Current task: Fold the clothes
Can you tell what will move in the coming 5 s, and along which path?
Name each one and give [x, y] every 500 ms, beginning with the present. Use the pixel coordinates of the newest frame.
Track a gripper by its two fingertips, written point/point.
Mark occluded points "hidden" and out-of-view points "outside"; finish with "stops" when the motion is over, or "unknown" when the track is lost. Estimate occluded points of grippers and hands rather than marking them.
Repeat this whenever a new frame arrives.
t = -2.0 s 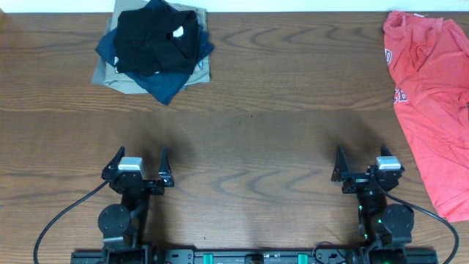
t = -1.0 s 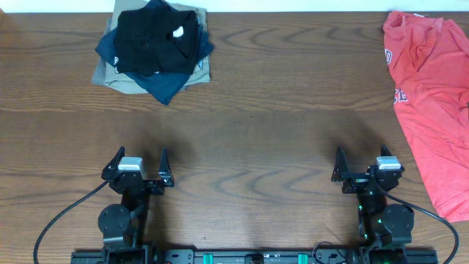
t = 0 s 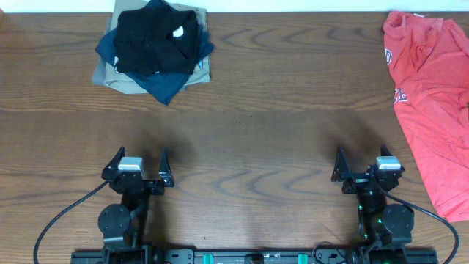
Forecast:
red T-shirt: [438, 106] [438, 106] [438, 106] [438, 106] [438, 106] [438, 106] [438, 106] [438, 106] [438, 106] [438, 106] [424, 100]
robot's right gripper: [339, 148]/[379, 146] [341, 146]/[381, 145] [356, 144]/[396, 135] [344, 154]/[376, 135] [355, 153]/[395, 130] [344, 43]/[392, 33] [390, 13]/[429, 17] [396, 48]/[430, 56] [393, 69]/[425, 77] [396, 78]/[412, 81] [374, 72]/[375, 72]

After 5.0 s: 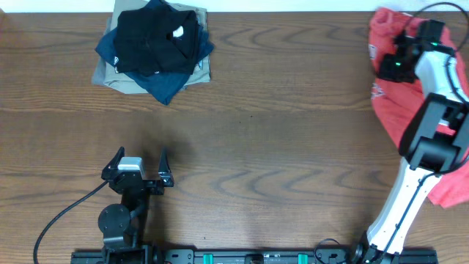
red T-shirt: [424, 100] [348, 95] [306, 120] [273, 141] [266, 145] stops
robot's left gripper: [125, 147]/[163, 148] [125, 147]/[163, 148] [125, 147]/[163, 148] [125, 147]/[163, 148] [125, 147]/[163, 148] [125, 147]/[163, 148] [125, 147]/[163, 148] [125, 147]/[163, 148] [132, 146]/[168, 149] [151, 141]/[179, 152] [166, 112]/[196, 117]
robot's right gripper: [374, 72]/[375, 72] [289, 88]/[290, 88] [261, 128]/[262, 128] [227, 162]/[232, 159] [250, 126]/[279, 111] [346, 85]/[384, 91] [353, 95]/[386, 110] [378, 92]/[408, 116] stops

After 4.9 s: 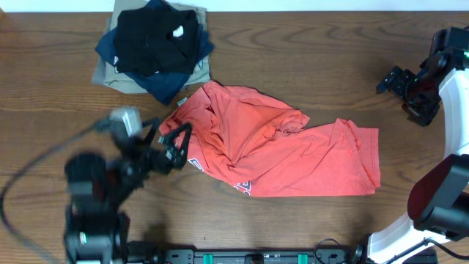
red T-shirt: [266, 145] [266, 145] [266, 145] [266, 145] [266, 145] [266, 145] [266, 145] [266, 145] [266, 145] [258, 148] [245, 153]
robot's left gripper: [158, 117]/[187, 124] [191, 98]/[222, 102] [200, 110]/[228, 109] [198, 115]/[226, 107] [200, 114]/[226, 106] [206, 113]/[219, 109] [210, 113]/[213, 112] [208, 114]/[208, 114] [174, 127]/[175, 126] [141, 150]/[141, 149] [116, 162]/[117, 161]
robot's right gripper: [378, 92]/[407, 116] [378, 92]/[407, 116] [378, 92]/[406, 116] [378, 92]/[407, 116] [378, 92]/[407, 116] [378, 92]/[407, 116] [378, 92]/[406, 116] [378, 92]/[407, 116] [378, 92]/[407, 116] [367, 87]/[390, 114] [328, 93]/[355, 112]

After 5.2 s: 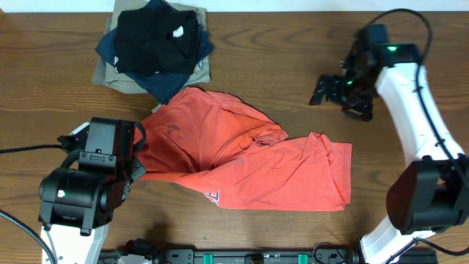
red T-shirt: [239, 155] [239, 155] [239, 155] [238, 157] [237, 157] [237, 157] [241, 152] [250, 141] [256, 136] stops
robot's left gripper: [116, 163]/[117, 163] [116, 164]/[117, 163] [115, 164]/[117, 163] [114, 164]/[116, 163] [113, 165]/[118, 161] [117, 162]/[122, 159] [118, 160]/[125, 155] [121, 157]/[138, 147] [155, 153]/[175, 146] [170, 165]/[203, 163] [187, 182]/[203, 181]
robot's right gripper: [310, 103]/[344, 116] [304, 122]/[324, 127] [301, 131]/[324, 137] [304, 128]/[326, 133] [304, 132]/[324, 137] [315, 136]/[315, 136] [322, 124]/[322, 124] [347, 101]/[347, 101] [364, 97]/[364, 97] stops

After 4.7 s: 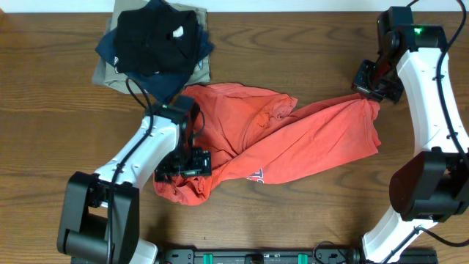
red T-shirt: [256, 136] [257, 136] [260, 135] [261, 132] [245, 141] [261, 139] [304, 104] [334, 24] [339, 70] [339, 74] [339, 77]
robot's left gripper: [176, 179]/[207, 177] [191, 182]/[199, 181] [184, 174]/[185, 174] [162, 160]/[163, 159] [116, 154]/[117, 154] [88, 153]/[89, 153] outside outside [207, 48]/[207, 48] [226, 83]/[243, 84] [248, 126]/[266, 128]
robot's right gripper: [364, 97]/[364, 97] [364, 97]/[364, 97] [364, 99]/[364, 99] [369, 101]/[369, 101] [405, 95]/[405, 95] [449, 96]/[449, 96] [444, 19]/[444, 19] outside [456, 67]/[456, 67] [445, 71]/[454, 80] [425, 76]/[450, 99]

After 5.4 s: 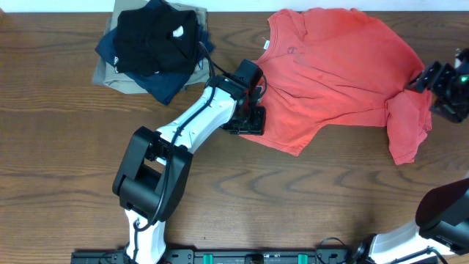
red T-shirt: [339, 77] [339, 77] [334, 79] [326, 82] [322, 83] [321, 83] [319, 85] [317, 86] [315, 86] [316, 89] [330, 92]
robot's left gripper: [252, 129]/[265, 130] [254, 130]/[256, 130] [247, 129]/[248, 129] [206, 138]/[207, 138] [191, 116]/[192, 116] [237, 126]/[238, 126] [237, 137]/[238, 137] [211, 132]/[212, 132] [200, 136]/[201, 136] [183, 135]/[183, 134] [183, 133]/[183, 133]
robot's right gripper: [403, 87]/[426, 107] [385, 105]/[386, 106] [362, 117]/[363, 118] [365, 118]/[373, 123] [399, 113]/[412, 122] [409, 125]/[412, 128] [409, 123]/[413, 126] [411, 117]/[416, 121] [411, 122]/[411, 122] [443, 103]/[443, 103] [451, 79]/outside

